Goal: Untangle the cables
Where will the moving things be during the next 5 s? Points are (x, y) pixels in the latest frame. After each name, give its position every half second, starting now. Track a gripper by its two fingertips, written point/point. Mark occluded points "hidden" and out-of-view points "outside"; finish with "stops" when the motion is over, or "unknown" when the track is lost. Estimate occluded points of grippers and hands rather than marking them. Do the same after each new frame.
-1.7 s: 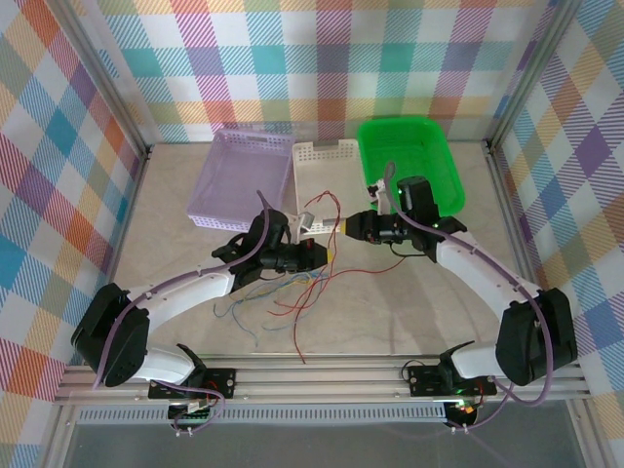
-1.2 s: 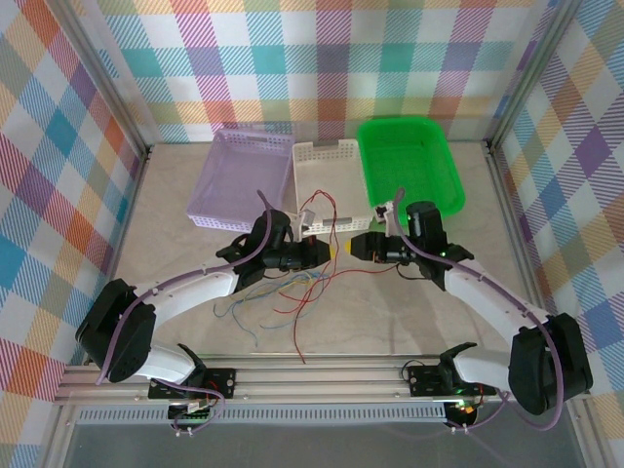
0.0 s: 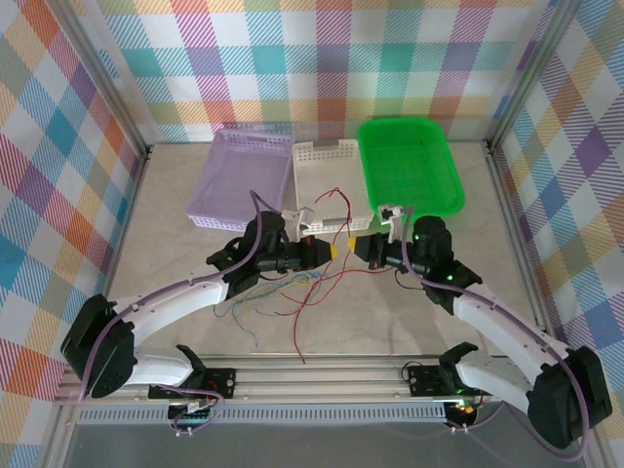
red cable: (334, 253) (364, 261) (392, 267) (393, 251) (380, 220) (387, 196) (394, 177) (404, 177) (409, 180) (417, 188) (421, 192)
red cable: (324, 254) (293, 247) (266, 242) (235, 210) (221, 225) (221, 224) (221, 222) (222, 222) (223, 223) (225, 224) (232, 224)
blue cable: (269, 295) (289, 293) (305, 291) stops
robot's left gripper: (336, 252)/(336, 252) (308, 246)/(308, 246) (271, 234)/(271, 234) (241, 209)/(241, 209) (224, 223)/(224, 223) (223, 219)/(223, 219) (223, 219)/(223, 219) (225, 219)/(225, 219) (228, 221)/(228, 221) (231, 221)/(231, 221) (236, 222)/(236, 222)
robot's right gripper: (350, 239)/(350, 239) (391, 238)/(391, 238) (414, 239)/(414, 239) (419, 223)/(419, 223) (411, 194)/(411, 194) (424, 170)/(424, 170) (427, 170)/(427, 170) (447, 171)/(447, 171) (441, 190)/(441, 190) (432, 179)/(442, 188) (416, 152)/(432, 165)

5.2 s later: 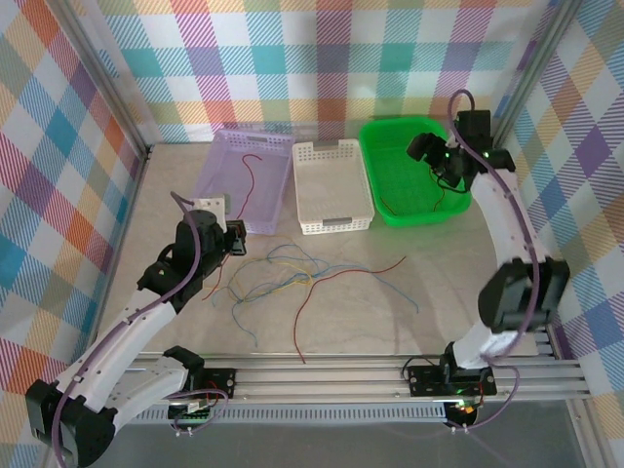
red cable: (236, 223) (276, 211) (354, 181) (409, 169) (422, 170) (410, 157) (398, 162) (398, 167) (402, 164) (400, 175) (400, 175)
robot's left gripper: (240, 222)/(240, 222) (274, 211)/(274, 211) (358, 187)/(358, 187) (408, 172)/(408, 172) (425, 170)/(425, 170) (418, 148)/(418, 148) (403, 156)/(403, 156) (404, 171)/(404, 171) (406, 175)/(407, 175) (401, 174)/(413, 173) (398, 127)/(431, 128)
robot's right gripper: (415, 150)/(439, 168) (437, 191)/(467, 209) (443, 238)/(475, 254) (449, 263)/(483, 276) (451, 270)/(486, 282) (450, 271)/(486, 283) stops

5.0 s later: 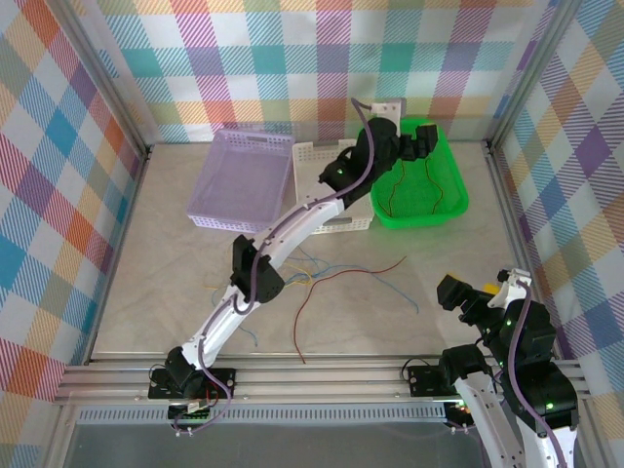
red cable: (331, 293) (331, 293) (331, 293) (331, 293) (331, 293) (331, 293) (331, 293) (334, 293) (335, 288) (340, 274) (367, 239)
robot's left gripper: (398, 126)/(431, 128) (346, 166)/(385, 179) (262, 207)/(302, 220) (227, 204)/(268, 212) (206, 213)/(247, 217) stops
robot's right gripper: (448, 273)/(484, 283) (440, 272)/(477, 280) (423, 256)/(460, 262) (357, 278)/(391, 272) (313, 302)/(344, 291) (305, 297)/(329, 291) (305, 293)/(321, 291) (314, 290)/(318, 290) (318, 290)/(318, 290) (334, 257)/(334, 257) (362, 217)/(362, 217)

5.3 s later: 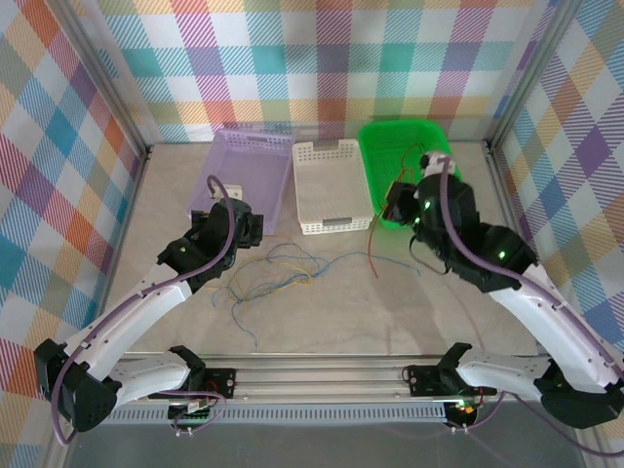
red cable: (392, 206) (397, 195) (403, 184) (409, 174) (410, 181) (407, 179) (406, 174) stops
robot's left gripper: (209, 214)/(249, 217) (211, 214)/(251, 218) (213, 215)/(252, 219) (214, 215)/(253, 219) (215, 216)/(254, 219) (216, 216)/(255, 220) (219, 218)/(257, 222) (219, 217)/(259, 222) (221, 241)/(260, 237) (227, 276)/(262, 269) (236, 289)/(270, 283)
robot's right gripper: (395, 185)/(395, 185) (405, 149)/(405, 149) (409, 133)/(409, 133) (420, 141)/(420, 141) (425, 147)/(425, 147) (414, 160)/(418, 163) (409, 142)/(423, 155) (369, 137)/(392, 147) (350, 220)/(382, 216) (337, 255)/(365, 249) (325, 274)/(350, 266)

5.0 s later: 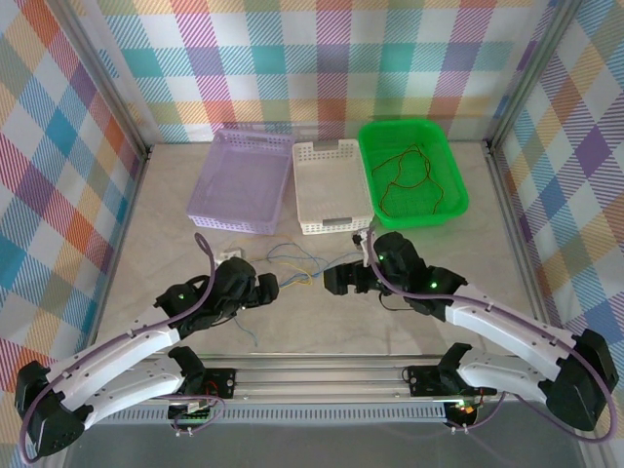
blue cable: (293, 263) (293, 263) (293, 263) (293, 263) (293, 263) (297, 260) (307, 253) (314, 248) (316, 246) stops
yellow cable: (271, 279) (271, 279) (271, 279) (271, 279) (271, 279) (274, 278) (281, 278) (285, 279) (287, 278) (288, 276) (290, 274)
robot's left gripper: (236, 289)/(270, 283) (239, 292)/(274, 287) (241, 297)/(276, 292) (244, 298)/(278, 294) (244, 299)/(279, 295) (244, 299)/(279, 296) (247, 296)/(281, 291) (256, 296)/(288, 289) (270, 298)/(300, 293) (279, 283)/(306, 278) (293, 272)/(299, 270)
robot's right gripper: (324, 274)/(350, 267) (321, 283)/(342, 276) (319, 274)/(335, 268) (322, 265)/(334, 260) (322, 266)/(333, 261) (326, 258)/(326, 258) (336, 234)/(336, 234) (337, 228)/(337, 228) (335, 231)/(335, 231) stops

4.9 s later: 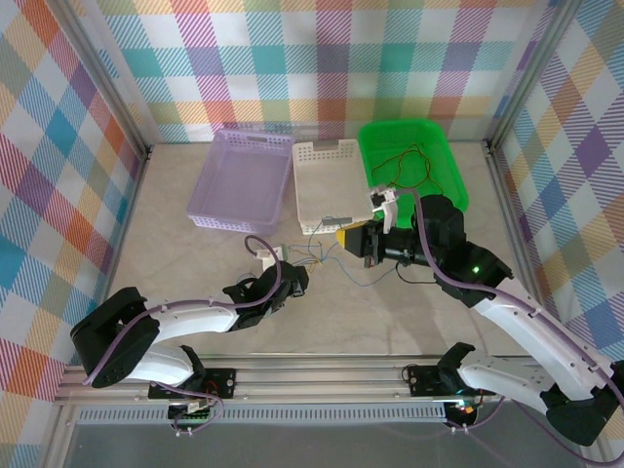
blue cable: (319, 245) (327, 246) (353, 245) (361, 244) (358, 228) (349, 203) (329, 181) (326, 177) (331, 184) (323, 184) (323, 184)
blue cable: (313, 273) (317, 274) (332, 276) (372, 295) (383, 298) (384, 297) (384, 297) (384, 297) (384, 297) (382, 297) (378, 295)
yellow cable: (290, 274) (293, 275) (311, 281) (347, 305) (356, 311) (357, 311) (357, 311) (357, 311) (356, 311) (350, 309) (343, 306)
robot's left gripper: (291, 273)/(302, 271) (290, 264)/(290, 264) (272, 269)/(272, 269) (270, 272)/(278, 270) (316, 280)/(334, 282) (325, 293)/(344, 297) (315, 301)/(334, 304) (315, 300)/(330, 301) (318, 298)/(330, 299) (318, 297)/(320, 298) (292, 281)/(292, 281)
robot's right gripper: (338, 233)/(338, 233) (351, 233)/(351, 233) (379, 224)/(379, 224) (385, 220)/(385, 220) (387, 207)/(387, 207) (371, 168)/(371, 168) (352, 131)/(352, 131) (342, 140)/(342, 140) (337, 151)/(346, 153) (347, 150)/(369, 154) (368, 248)/(389, 248)

